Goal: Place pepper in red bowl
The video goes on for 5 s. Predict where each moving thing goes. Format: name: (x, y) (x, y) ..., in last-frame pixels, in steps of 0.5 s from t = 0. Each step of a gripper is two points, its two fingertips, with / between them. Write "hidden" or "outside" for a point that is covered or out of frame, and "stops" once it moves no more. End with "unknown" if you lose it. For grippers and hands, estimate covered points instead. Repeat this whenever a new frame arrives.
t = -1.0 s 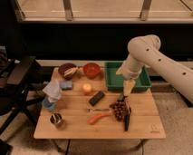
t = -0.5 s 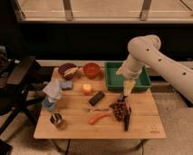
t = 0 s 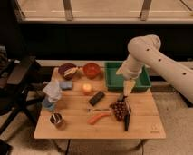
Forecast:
robot's right gripper: (127, 94)/(119, 75) (127, 94)/(119, 75) (127, 94)/(119, 75) (127, 94)/(119, 75) (120, 103)/(112, 84) (114, 116)/(105, 96) (113, 117)/(105, 97) (109, 120)/(100, 101) (106, 126)/(97, 108) (107, 130)/(98, 113) (104, 127)/(100, 119)

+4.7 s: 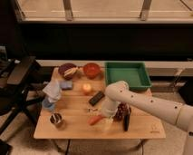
orange-red chili pepper: (98, 119) (100, 122) (102, 118) (105, 101) (105, 93) (103, 88) (102, 78) (100, 72) (96, 65) (92, 60) (91, 60)
robot's right gripper: (105, 129)/(99, 116) (103, 125)/(101, 121) (104, 118)/(104, 117) (110, 99)/(110, 97) (110, 96)/(110, 95) (108, 87)/(108, 85) (106, 77)/(106, 76) (106, 76)/(106, 74) (101, 63)/(101, 62) (95, 60)/(94, 53) (97, 66)/(94, 50)

